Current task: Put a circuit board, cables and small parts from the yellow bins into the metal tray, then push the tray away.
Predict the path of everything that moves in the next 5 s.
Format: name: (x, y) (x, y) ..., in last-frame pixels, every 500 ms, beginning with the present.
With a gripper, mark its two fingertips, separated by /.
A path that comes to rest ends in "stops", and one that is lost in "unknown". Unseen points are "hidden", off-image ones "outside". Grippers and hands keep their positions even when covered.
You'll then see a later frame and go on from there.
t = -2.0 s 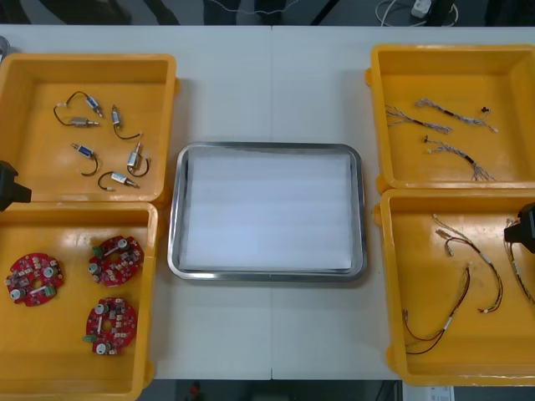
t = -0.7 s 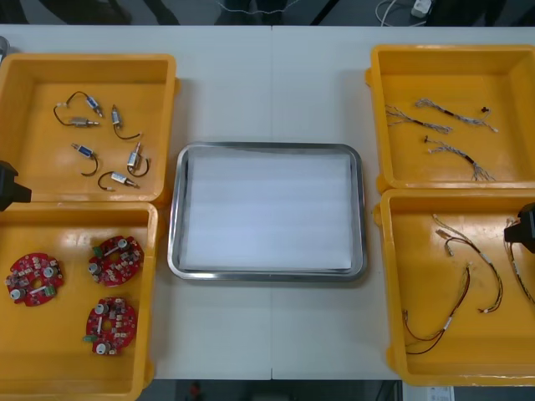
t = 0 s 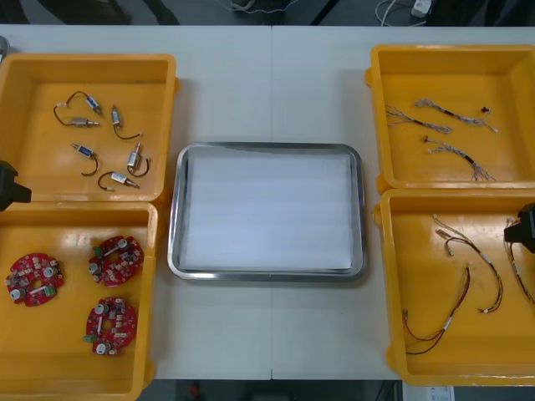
robot's left gripper: (27, 199)/outside (27, 199)/outside (27, 199)/outside (27, 199)/outside (27, 200)/outside (31, 207)/outside (28, 245)/outside (44, 267)/(14, 268) (55, 268)/(26, 268) (62, 264)/(35, 265) (68, 268)/(41, 268)
robot's right gripper: (506, 237)/outside (506, 237)/outside (506, 237)/outside (506, 237)/outside (511, 235)/outside (512, 240)/outside (516, 269)/outside (511, 267)/outside (515, 266)/outside (513, 269)/outside (503, 275)/(530, 275)

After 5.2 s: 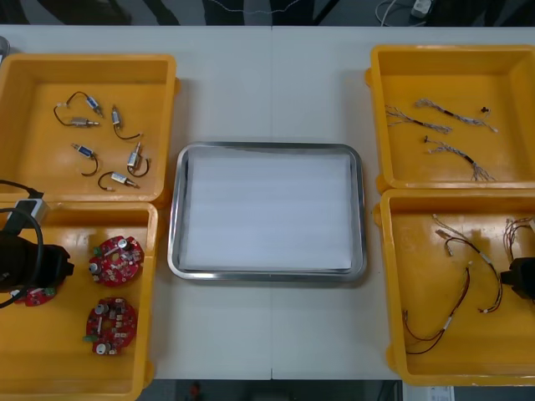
red round circuit board: (34, 280) (34, 280) (35, 279) (16, 290) (17, 263) (58, 234) (110, 212) (164, 206) (190, 229) (208, 234) (214, 235)
multicoloured wire harness: (518, 269) (518, 269) (522, 269) (531, 263) (533, 244) (531, 233) (522, 227) (489, 226) (465, 227) stops
robot's left gripper: (70, 270)/(43, 271) (66, 272)/(48, 272) (60, 273)/(51, 273) (45, 283)/(35, 283) (38, 263)/(29, 262) (77, 225)/(69, 222) (139, 209)/(130, 206) (197, 204)/(188, 201) (218, 232)/(210, 229) (234, 235)/(226, 233) (239, 236)/(229, 233)
robot's right gripper: (502, 278)/(529, 278) (506, 278)/(526, 278) (515, 276)/(516, 276) outside outside outside (519, 233)/(520, 233) (482, 228)/(482, 228) (457, 230)/(457, 230) (461, 226)/(461, 226) (461, 226)/(462, 225)

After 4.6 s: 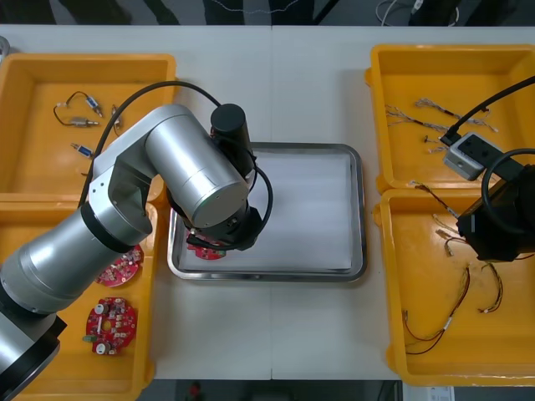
multicoloured wire harness: (467, 225) (467, 225) (467, 225) (423, 219) (377, 220) (330, 232) (310, 236) (303, 239) (303, 244) stops
robot's left gripper: (236, 237)/(228, 234) (245, 237)/(224, 232) (251, 233)/(224, 226) (228, 193)/(198, 191) (156, 150)/(126, 155) (89, 136)/(60, 147) (74, 121)/(47, 135) (73, 104)/(50, 119) (77, 104)/(57, 120) (92, 114)/(73, 129) (91, 119)/(72, 133)
robot's right gripper: (461, 226)/(461, 226) (461, 226)/(462, 225) (461, 225)/(461, 225) (429, 219)/(429, 219) (361, 213)/(362, 213) (322, 231)/(323, 231) (303, 236)/(303, 235) (304, 243)/(304, 242) (304, 246)/(304, 244) (300, 258)/(305, 232) (319, 239)/(327, 212)

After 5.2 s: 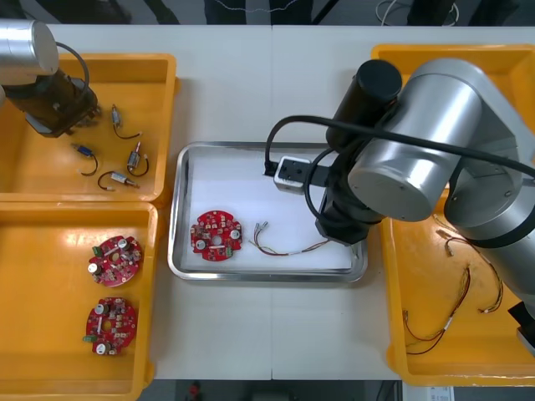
silver solenoid with black lead: (79, 121) (79, 119) (89, 113) (102, 106) (124, 106) (184, 132) (206, 169) (205, 180) stops
robot's left gripper: (93, 118)/(74, 133) (92, 119)/(87, 123) (94, 123)/(89, 127) (96, 99)/(89, 102) (137, 107)/(129, 109) (192, 139)/(184, 140) (214, 172)/(206, 172) (212, 184)/(204, 184) (210, 185)/(202, 186) (223, 181)/(197, 183) (204, 160)/(177, 166)
robot's right gripper: (328, 228)/(337, 200) (341, 180)/(357, 153) (389, 157)/(413, 137) (450, 145)/(478, 133) (477, 159)/(506, 152) (490, 165)/(517, 155) (485, 151)/(511, 143) (484, 150)/(509, 143) (481, 154)/(506, 148) (466, 162)/(489, 156) (459, 161)/(482, 155)

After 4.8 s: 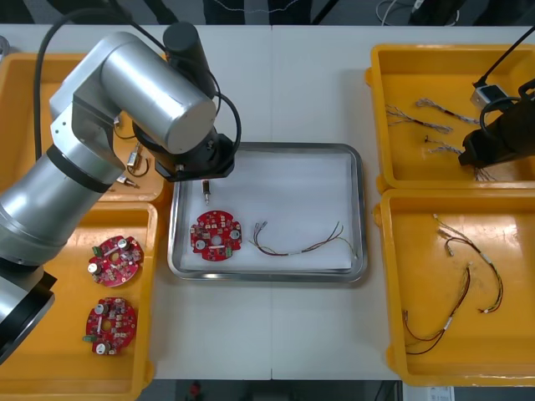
grey-white wire harness: (461, 156) (461, 156) (461, 156) (465, 156) (471, 151) (478, 139) (486, 126) (427, 146) (369, 166) (316, 182) (308, 186)
robot's left gripper: (220, 173)/(193, 176) (170, 141)/(142, 151) (115, 122)/(89, 135) (109, 94)/(88, 110) (100, 87)/(79, 101) (95, 84)/(76, 98) (97, 93)/(78, 106) (106, 94)/(87, 107) (107, 97)/(88, 109) (101, 101)/(94, 105) (102, 107)/(95, 111)
robot's right gripper: (460, 163)/(483, 157) (458, 166)/(481, 159) (460, 169)/(479, 164) (468, 167)/(468, 167) (483, 170)/(484, 170) (492, 157)/(493, 157) (491, 130)/(491, 130) (447, 122)/(447, 122) (378, 151)/(378, 151) (329, 183)/(329, 182) (317, 183)/(317, 183)

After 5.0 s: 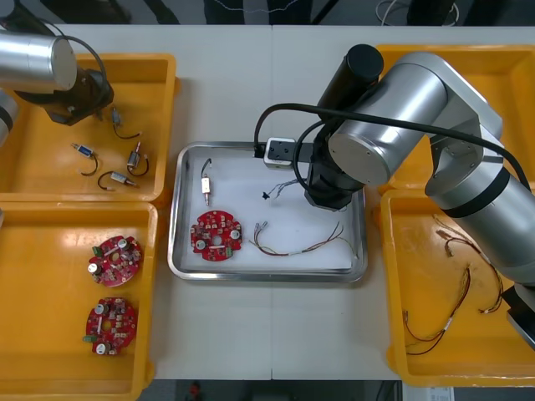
blue solenoid with black lead: (93, 106) (85, 99) (93, 107) (102, 114) (117, 120) (153, 130) (196, 150) (231, 179) (234, 193) stops
grey-white wire harness: (308, 186) (303, 193) (300, 195) stops
robot's left gripper: (102, 107)/(95, 111) (94, 102)/(87, 105) (100, 109)/(91, 112) (114, 115)/(105, 118) (122, 116)/(113, 118) (143, 113)/(134, 115) (210, 149)/(201, 152) (245, 177)/(236, 178) (244, 193)/(235, 194) (246, 190)/(231, 192) (252, 190)/(227, 192)
robot's right gripper: (317, 183)/(317, 183) (311, 189)/(311, 188) (307, 201)/(310, 185) (317, 210)/(322, 184) (343, 187)/(351, 160) (365, 146)/(388, 125) (419, 148)/(448, 138) (468, 166)/(500, 162) (495, 197)/(528, 197) (497, 210)/(530, 211) (497, 211)/(529, 212)

